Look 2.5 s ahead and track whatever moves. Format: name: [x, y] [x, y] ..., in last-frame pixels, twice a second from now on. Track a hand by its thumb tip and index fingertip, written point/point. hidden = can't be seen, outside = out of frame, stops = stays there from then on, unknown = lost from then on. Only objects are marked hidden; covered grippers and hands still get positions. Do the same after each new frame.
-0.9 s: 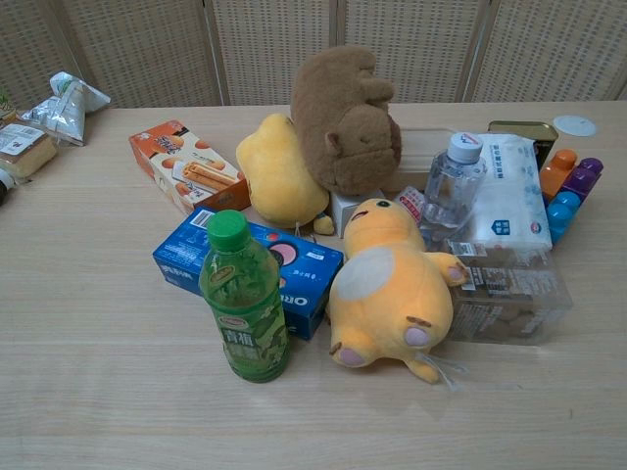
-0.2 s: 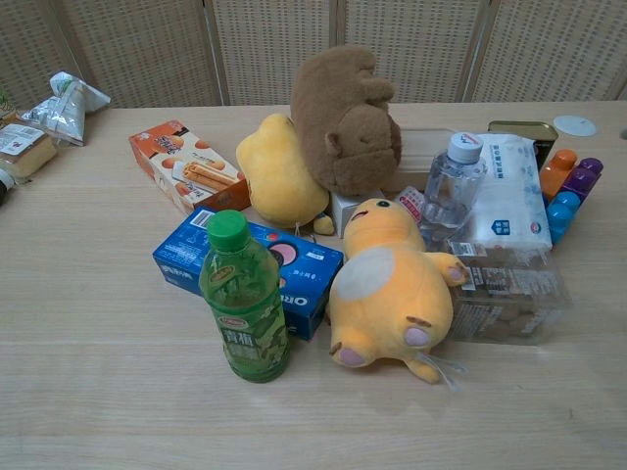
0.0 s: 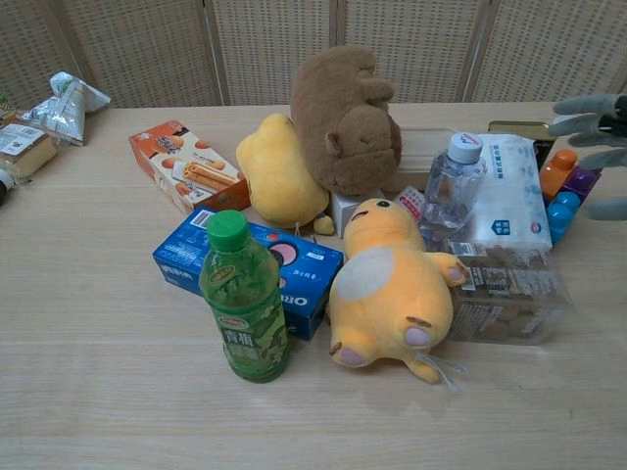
clear water bottle: [449, 198] [449, 198] [449, 198] [450, 198] [459, 202] [454, 149]
white tissue pack: [502, 195] [502, 195] [502, 195] [504, 199] [508, 217] [506, 221]
clear plastic cookie box: [503, 292] [503, 292] [503, 292] [503, 292] [512, 310] [514, 314]
right robot hand: [589, 211]/[555, 108] [489, 207]/[473, 117] [431, 210]/[427, 118] [434, 205]/[433, 119] [439, 190]/[449, 146] [434, 126]/[448, 85]

